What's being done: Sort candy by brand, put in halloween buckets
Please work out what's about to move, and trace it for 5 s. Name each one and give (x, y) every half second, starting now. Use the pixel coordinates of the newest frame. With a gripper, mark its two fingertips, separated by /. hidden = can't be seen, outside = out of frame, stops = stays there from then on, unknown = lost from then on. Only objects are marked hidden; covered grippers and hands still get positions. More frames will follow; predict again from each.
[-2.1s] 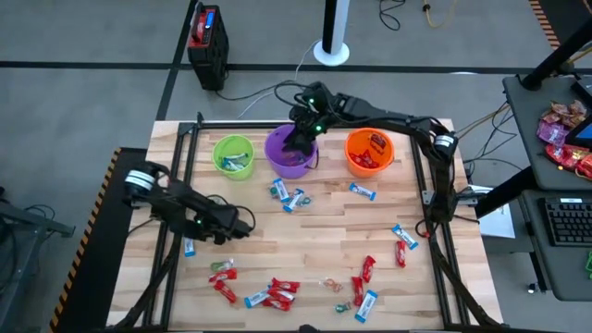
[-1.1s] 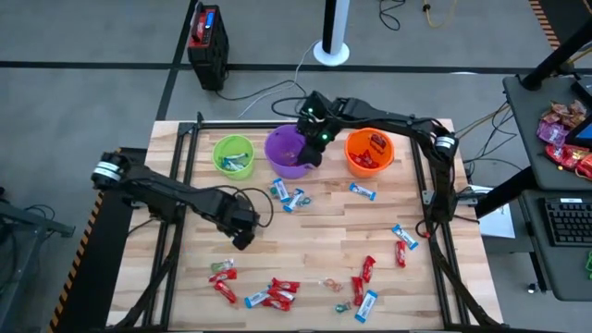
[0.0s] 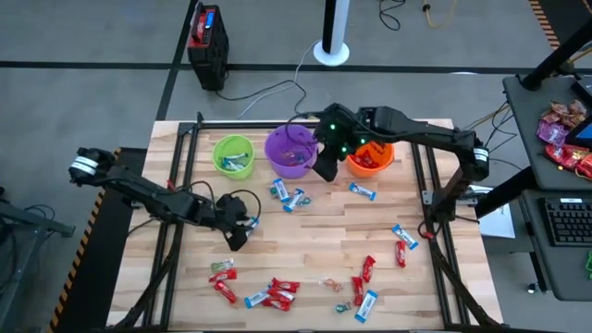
blue and white candy bar: (249, 228) (250, 228) (250, 222) (250, 216) (252, 160) (255, 139) (258, 141) hidden hidden (272, 106) (255, 127)
robot's left gripper: (249, 220)/(253, 228) (244, 221)/(249, 232) (245, 226)/(246, 228) (249, 218)/(250, 219) (256, 151)/(256, 152) (264, 142)/(264, 143) (263, 140)/(264, 143) (250, 134)/(257, 144) (240, 118)/(247, 124) (241, 96)/(248, 100) (215, 84)/(224, 87)
robot's right gripper: (314, 168)/(319, 159) (313, 175)/(318, 166) (313, 175)/(319, 166) (306, 171)/(311, 161) (266, 143)/(266, 129) (259, 143)/(259, 130) (260, 135)/(260, 134) (282, 122)/(282, 121) (335, 103)/(336, 102) (292, 87)/(292, 86) (250, 123)/(250, 122)

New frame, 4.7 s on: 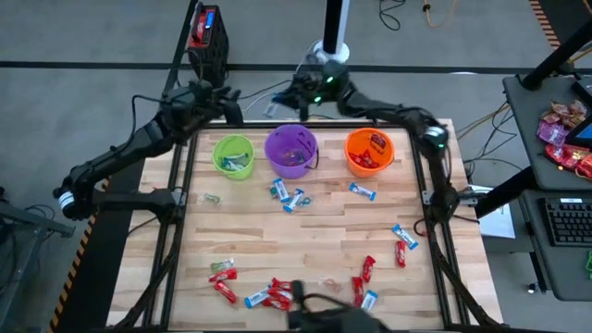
blue and white candy bar: (272, 106) (243, 142) (239, 156) stops
red candy bar: (223, 276) (223, 276) (223, 276) (223, 276) (223, 276) (223, 276) (224, 277) (231, 264) (248, 173) (262, 160) (262, 154)
robot's left gripper: (232, 88)/(240, 91) (204, 90)/(213, 93) (197, 133)/(204, 138) (208, 191)/(210, 198) (214, 254)/(215, 263) (214, 275)/(215, 285) (217, 280)/(217, 283) (225, 265)/(225, 265) (247, 179)/(247, 180) (265, 169)/(265, 170) (266, 164)/(266, 164)
robot's right gripper: (271, 100)/(271, 99) (241, 135)/(241, 134) (236, 143)/(236, 139) (248, 142)/(249, 134) (269, 142)/(272, 133) (283, 158)/(286, 150) (289, 158)/(292, 150) (287, 167)/(288, 158) (267, 177)/(265, 166) (265, 171)/(264, 160) (265, 166)/(266, 153)

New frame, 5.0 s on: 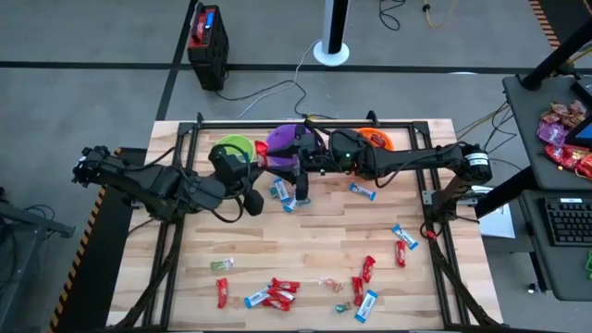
red candy bar: (262, 154) (266, 155) (270, 155) hidden (368, 153) stops
robot's left gripper: (266, 164)/(266, 164) (270, 167)/(270, 168) (270, 168)/(273, 171) (252, 173)/(260, 183) (244, 177)/(251, 185) (215, 246)/(218, 256) (220, 258)/(221, 267) (221, 259)/(222, 268) (227, 264)/(227, 264) (254, 206)/(254, 206) (281, 139)/(281, 139)
robot's right gripper: (265, 166)/(266, 153) (265, 162)/(266, 150) (265, 157)/(265, 156) (348, 130)/(349, 129) (360, 141)/(366, 137) (348, 138)/(357, 132) (342, 139)/(351, 133) (342, 139)/(351, 133) (342, 139)/(351, 133) (333, 136)/(340, 129) (337, 127)/(344, 120)

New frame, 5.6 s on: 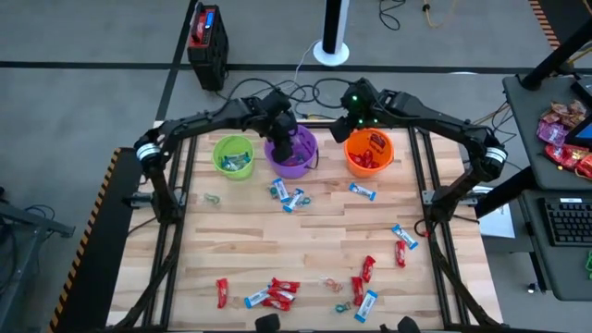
blue and white candy bar: (363, 191) (363, 191) (363, 191) (363, 191) (364, 193) (365, 194) (349, 217) (348, 217) (343, 217) (341, 215) (332, 174)
robot's left gripper: (291, 143)/(291, 144) (290, 143)/(292, 148) (288, 152)/(291, 158) (255, 145)/(260, 152) (227, 142)/(230, 147) (213, 133)/(216, 138) (216, 134)/(219, 139) (223, 137)/(226, 142) (229, 139)/(232, 145) (234, 142)/(237, 147) (238, 143)/(241, 149)
robot's right gripper: (337, 125)/(345, 120) (336, 133)/(343, 127) (355, 200)/(361, 194) (369, 208)/(376, 203) (367, 195)/(375, 193) (369, 193)/(376, 191) (351, 210)/(354, 206) (357, 217)/(354, 206) (357, 221)/(355, 212) (353, 218)/(353, 217) (340, 191)/(340, 191)

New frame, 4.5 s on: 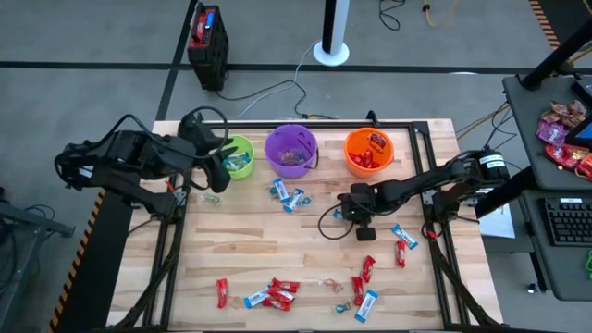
blue and white candy bar: (341, 215) (332, 174) (314, 131) (297, 114) (288, 115) (282, 117) hidden hidden hidden (228, 162) (229, 164)
robot's left gripper: (234, 142)/(237, 147) (238, 143)/(241, 149) (248, 138)/(249, 144) (271, 119)/(272, 123) (276, 111)/(280, 120) (288, 110)/(292, 118) (289, 112)/(290, 113) (260, 124)/(260, 125) (235, 144)/(235, 144) (234, 140)/(240, 145) (252, 127)/(257, 134)
robot's right gripper: (353, 218)/(353, 217) (340, 191)/(340, 191) (320, 136)/(320, 136) (295, 122)/(295, 121) (289, 123)/(290, 122) (286, 130)/(286, 129) (286, 130)/(287, 127) (288, 138)/(292, 127) (288, 138)/(292, 127) (296, 152)/(301, 144) (361, 231)/(368, 225)

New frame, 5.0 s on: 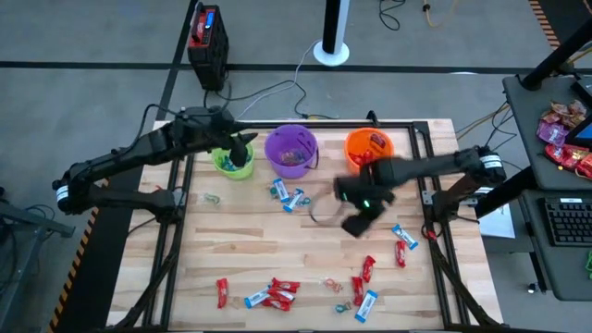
red candy bar: (401, 253) (401, 253) (399, 256) hidden hidden (354, 117) (365, 128) (365, 148) (364, 156) stops
robot's left gripper: (252, 127)/(257, 134) (251, 125)/(257, 133) (255, 127)/(261, 135) (257, 128)/(263, 135) (256, 130)/(262, 136) (249, 128)/(256, 133) (246, 131)/(254, 135) (241, 162)/(247, 165) (208, 189)/(214, 196) (206, 195)/(208, 204) (209, 198)/(212, 207)
robot's right gripper: (361, 231)/(368, 225) (391, 253)/(401, 249) (393, 255)/(400, 252) (360, 226)/(360, 225) (359, 122)/(360, 122) (361, 122)/(361, 121) (363, 130)/(364, 129) (364, 137)/(369, 134) (355, 109)/(361, 107) (347, 115)/(352, 112) (338, 118)/(343, 115)

